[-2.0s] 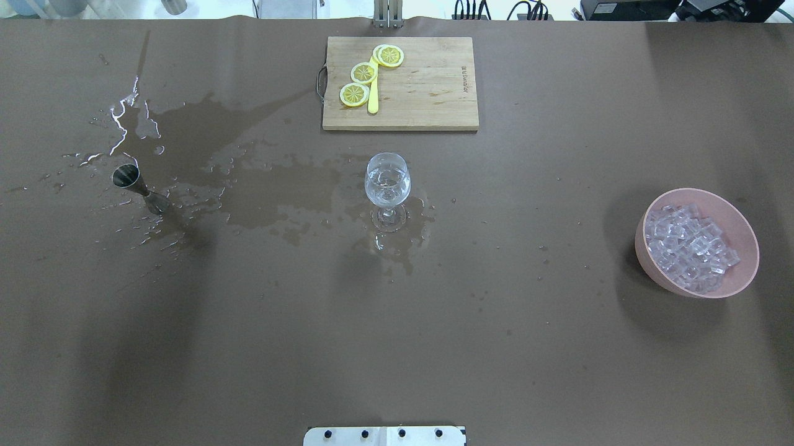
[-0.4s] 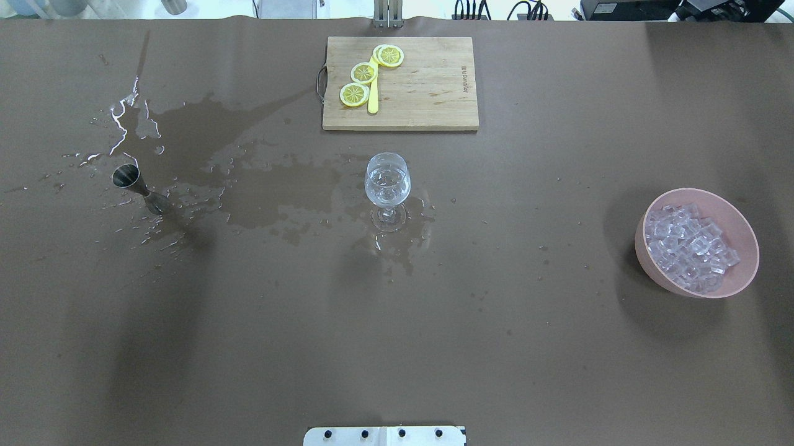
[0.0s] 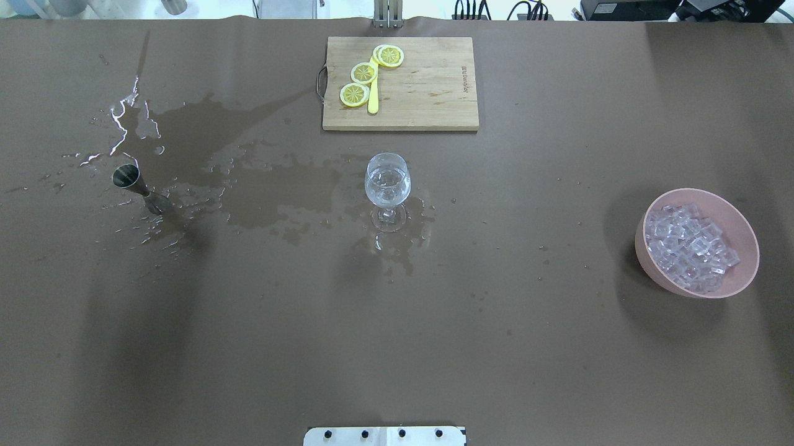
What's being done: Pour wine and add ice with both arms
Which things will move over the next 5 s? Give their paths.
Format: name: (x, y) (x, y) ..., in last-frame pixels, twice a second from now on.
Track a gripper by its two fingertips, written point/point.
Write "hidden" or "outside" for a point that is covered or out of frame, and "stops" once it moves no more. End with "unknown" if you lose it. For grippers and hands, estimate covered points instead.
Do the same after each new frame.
robot's left gripper: outside outside (6, 149)/(43, 153) (51, 162)/(90, 169) (73, 176)/(112, 185) (94, 186)/(135, 195) (112, 190)/(154, 195) (115, 186)/(158, 190) (125, 184)/(167, 188) (131, 184)/(168, 187) (140, 183)/(164, 185)

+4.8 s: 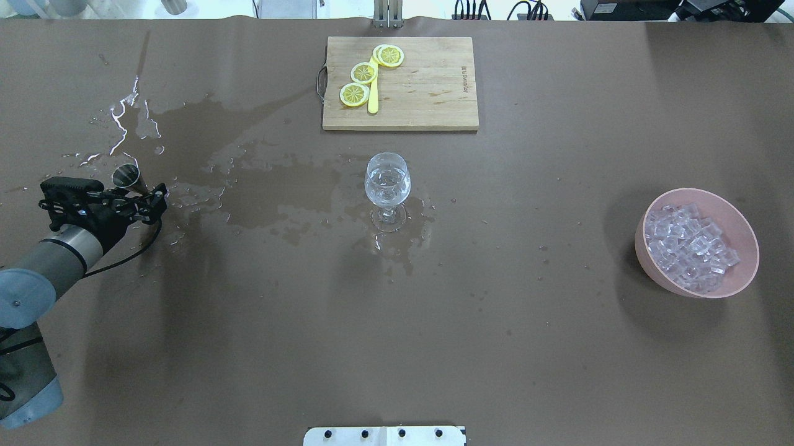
steel jigger: (140, 188) (141, 186) (150, 182) (165, 179) (195, 168) (222, 157) (232, 150) (240, 147) (271, 149) (303, 155) (324, 159)
robot's left gripper: (133, 184)/(167, 187) (150, 182)/(160, 183) (158, 178)/(168, 179) (184, 176)/(193, 178) (219, 165)/(228, 169) (238, 151)/(247, 155) (246, 144)/(255, 149) (263, 133)/(273, 138) (284, 130)/(295, 136) (309, 150)/(320, 157) (328, 146)/(337, 155)

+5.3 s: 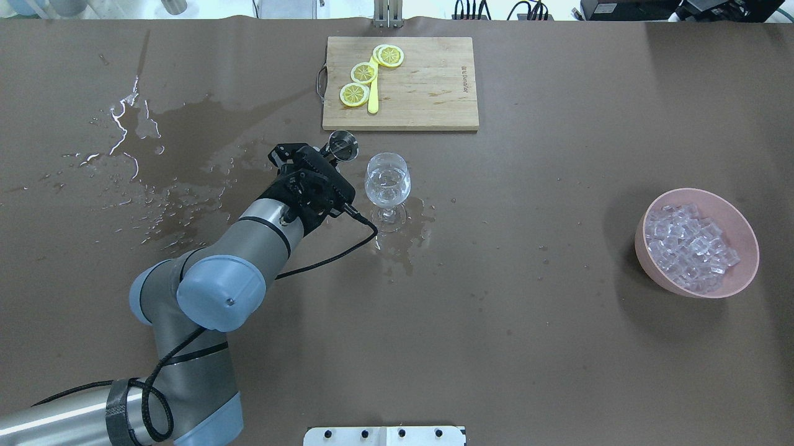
steel jigger: (334, 159) (341, 153) (348, 149) (350, 146) (347, 144) (344, 141) (338, 137) (345, 135) (349, 134) (348, 126) (331, 119)
robot's left gripper: (330, 146)/(339, 155) (342, 140)/(351, 149) (350, 138)/(357, 149) (349, 133)/(355, 144) (347, 129)/(351, 140) (340, 125)/(343, 137) (336, 124)/(338, 135) (343, 119)/(343, 131) (348, 116)/(346, 128) (355, 107)/(352, 119) (327, 102)/(333, 114)

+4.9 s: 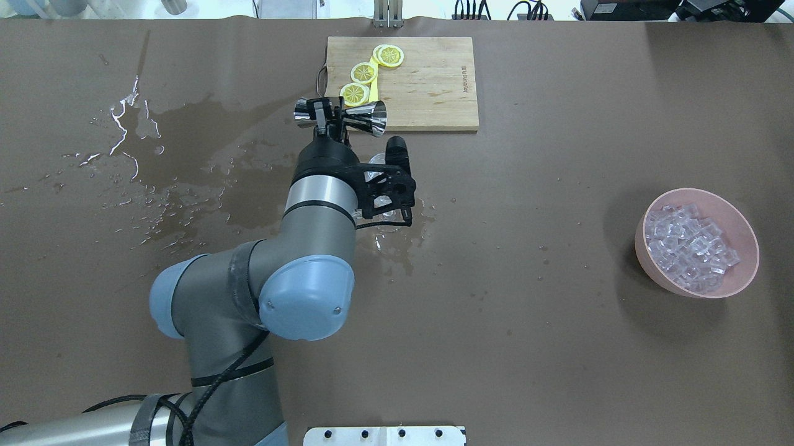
steel jigger: (341, 115) (276, 138) (186, 162) (139, 150) (111, 164) (103, 165) (100, 161) (105, 162) (106, 166) stops
robot's left gripper: (337, 99)/(340, 112) (268, 127)/(280, 135) (188, 152)/(200, 156) (142, 147)/(153, 148) (116, 160)/(127, 161) (110, 164)/(121, 164) (103, 157)/(114, 157) (110, 159)/(120, 158) (112, 161)/(124, 161) (80, 160)/(122, 161) (29, 180)/(77, 182)

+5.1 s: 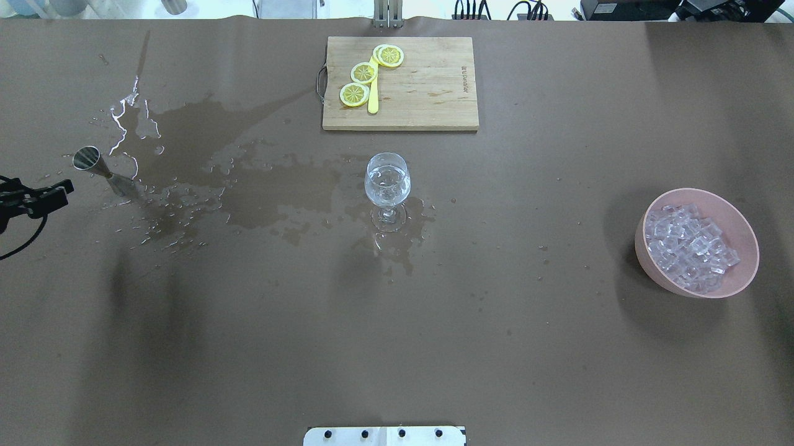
clear ice cube: (687, 259) (687, 259) (687, 259) (687, 259) (687, 259) (687, 259) (688, 259) (691, 258) (694, 257) (700, 251) (662, 235)
robot's left gripper: (24, 181)/(71, 183) outside outside outside outside outside outside outside stops
robot's right gripper: outside outside (790, 186)/outside (714, 226)/(755, 210) (690, 251)/(725, 232) (690, 258)/(720, 240) (692, 260)/(719, 243) (694, 260)/(720, 243) (697, 258)/(717, 245) (712, 246)/(722, 239) (688, 219)/(699, 212)

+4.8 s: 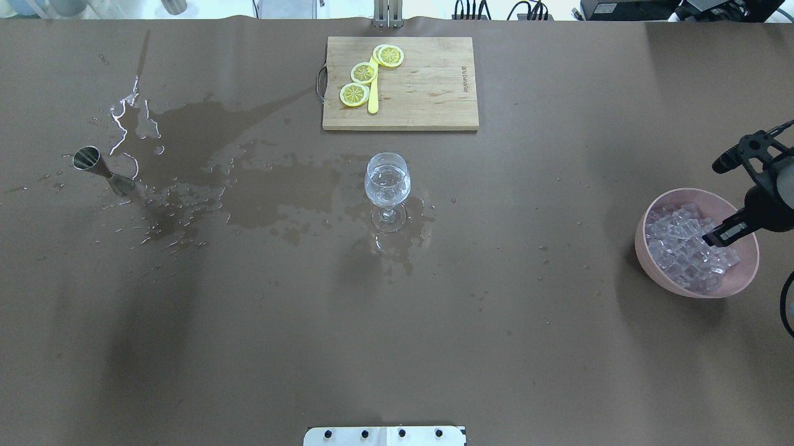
clear ice cube: (707, 242) (604, 227) (480, 215) (412, 198) (387, 173) (389, 168) (389, 182) stops
robot's right gripper: (709, 232)/(719, 225) (612, 215)/(624, 210) (462, 216)/(476, 215) (392, 190)/(407, 190) (380, 171)/(395, 172) (384, 162)/(399, 163) (373, 160)/(409, 162) (418, 152)/(457, 155) (583, 158)/(629, 155) (790, 168)/outside outside

